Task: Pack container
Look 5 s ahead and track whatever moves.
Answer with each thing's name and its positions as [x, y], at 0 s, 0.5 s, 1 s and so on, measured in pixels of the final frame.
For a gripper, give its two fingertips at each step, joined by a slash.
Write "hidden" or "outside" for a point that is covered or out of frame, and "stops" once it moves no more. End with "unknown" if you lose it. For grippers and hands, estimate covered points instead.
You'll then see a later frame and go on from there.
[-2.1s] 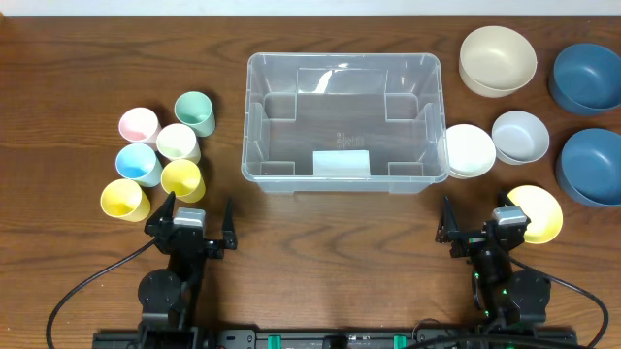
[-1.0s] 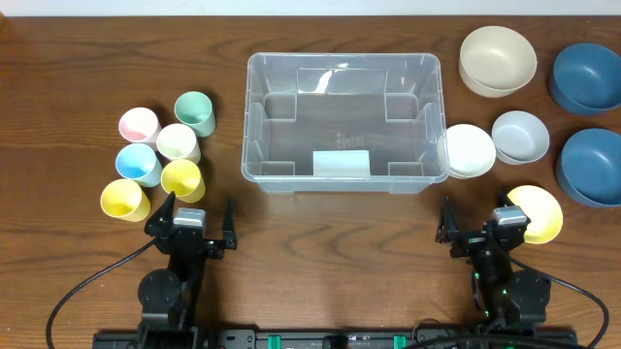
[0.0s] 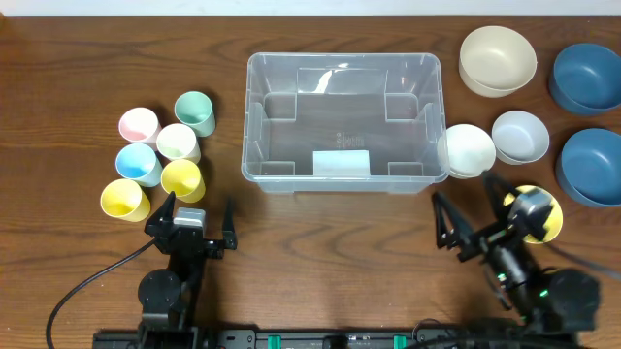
large beige bowl: [498, 61] [498, 61] [498, 61] [498, 61] [498, 61] [498, 61] [496, 65] [493, 71] [515, 53] [490, 20] [387, 59]
robot's right gripper: [437, 186]/[484, 168] [430, 108]/[476, 106] [497, 66]/[546, 93] [523, 72]/[555, 106] [512, 71]/[538, 94] [509, 83]/[525, 97] [518, 89]/[519, 90] [525, 90]/[525, 90] [566, 61]/[566, 61] [520, 30]/[520, 30] [427, 66]/[427, 66]

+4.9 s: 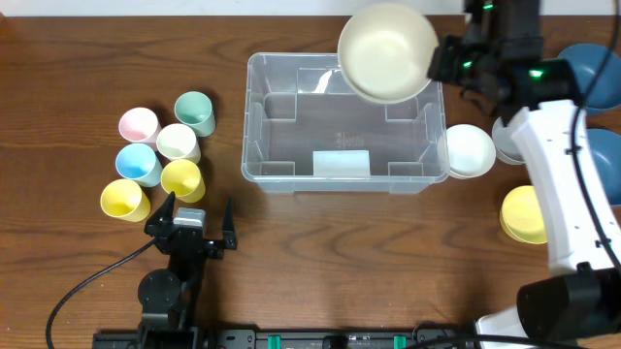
large beige bowl: [388, 53] [381, 82] [379, 92] [380, 104] [381, 109] [381, 109] [381, 109] [382, 111] [383, 118] stops
robot's right gripper: [432, 60]/[432, 60] [423, 79]/[423, 79] [418, 86]/[418, 86] [416, 84]/[423, 85] [400, 90]/[414, 90] [382, 138]/[390, 138] [389, 155]/[390, 155] [385, 164]/[385, 164] [373, 168]/[373, 168] [425, 86]/[432, 87] [570, 62]/[587, 71]

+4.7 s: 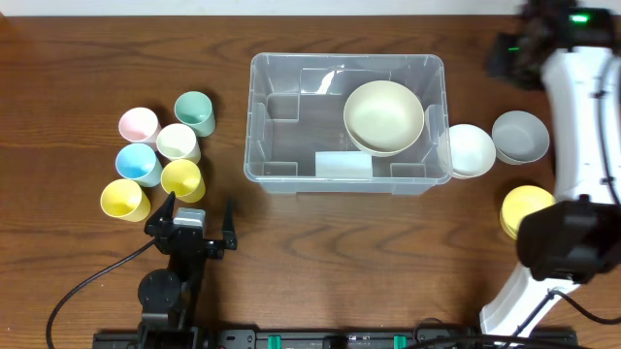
large blue bowl: hidden hidden [587, 79] [587, 79] [588, 80] [590, 91] [595, 92] [566, 64] [457, 43] [423, 75] [398, 98]
large blue bowl: hidden hidden [594, 168] [594, 168] [594, 168] [594, 173] [594, 179] stops
robot's right gripper: [499, 69]/[514, 75] [576, 68]/[596, 78] [560, 86]/[581, 92] [567, 85]/[587, 90] [558, 85]/[576, 88] [550, 99]/[559, 100] [561, 97]/[561, 97] [546, 26]/[546, 26] [358, 72]/[358, 72] [348, 107]/[348, 107] [359, 115]/[359, 115]

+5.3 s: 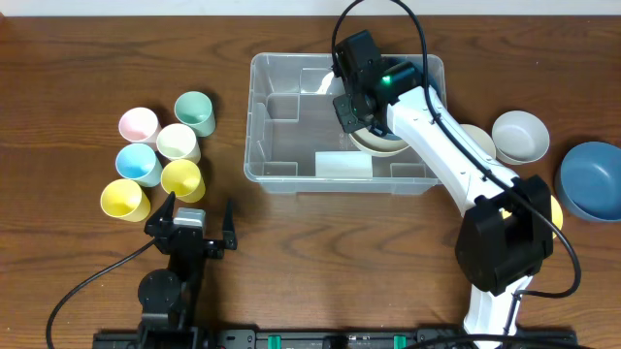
large blue bowl: [398, 99] [389, 108] [383, 114] stops
large blue bowl: [594, 181] [594, 181] [594, 181] [594, 181] [594, 181] [594, 181] [594, 184] [595, 199] [603, 163] [493, 74] [394, 76]
robot's right gripper: [356, 111]/[356, 111] [348, 113]/[363, 107] [405, 105]/[426, 102] [559, 140]/[579, 149] [578, 162]/[602, 181] [567, 156]/[594, 173] [551, 176]/[567, 186] [563, 182]/[563, 182] [606, 124]/[606, 124] [444, 68]/[444, 68] [343, 99]/[343, 99]

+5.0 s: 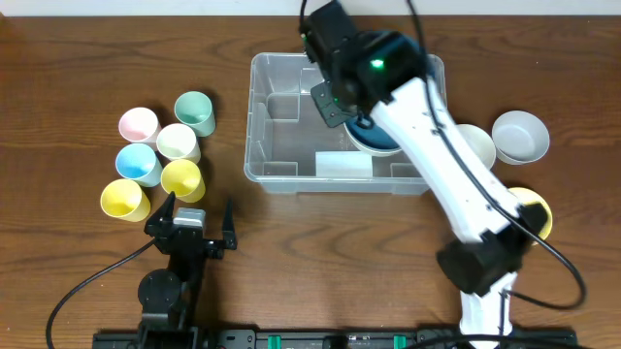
large blue bowl: [387, 76] [390, 89] [392, 95] [386, 108] stops
robot's right gripper: [343, 101]/[343, 101] [350, 109]/[350, 109] [350, 111]/[350, 111] [343, 123]/[357, 117] [354, 119]/[370, 113] [493, 93]/[516, 96] [514, 120]/[534, 128] [495, 128]/[511, 135] [496, 130]/[506, 136] [497, 123]/[509, 130] [487, 131]/[497, 136]

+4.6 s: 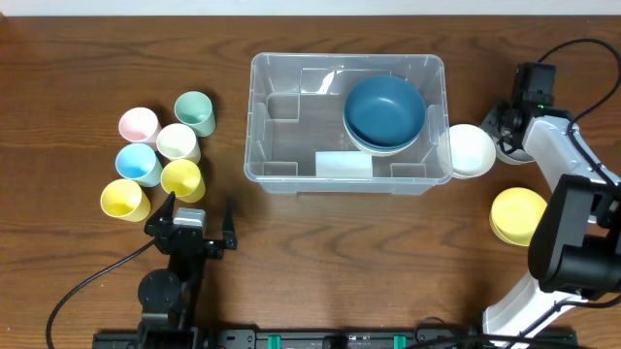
small grey bowl: [520, 137] [527, 142] [533, 148] [488, 131] [397, 110] [323, 94] [321, 82] [316, 93] [313, 106] [311, 117] [311, 117]
robot's right gripper: [496, 122]/[509, 129] [488, 131]/[496, 136] [507, 136]/[510, 138] [542, 95]/[542, 95] [381, 65]/[381, 65] [290, 112]/[290, 112] [289, 89]/[290, 89] [285, 104]/[286, 103] [280, 107]/[293, 102] [283, 111]/[306, 100] [381, 137]/[417, 136]

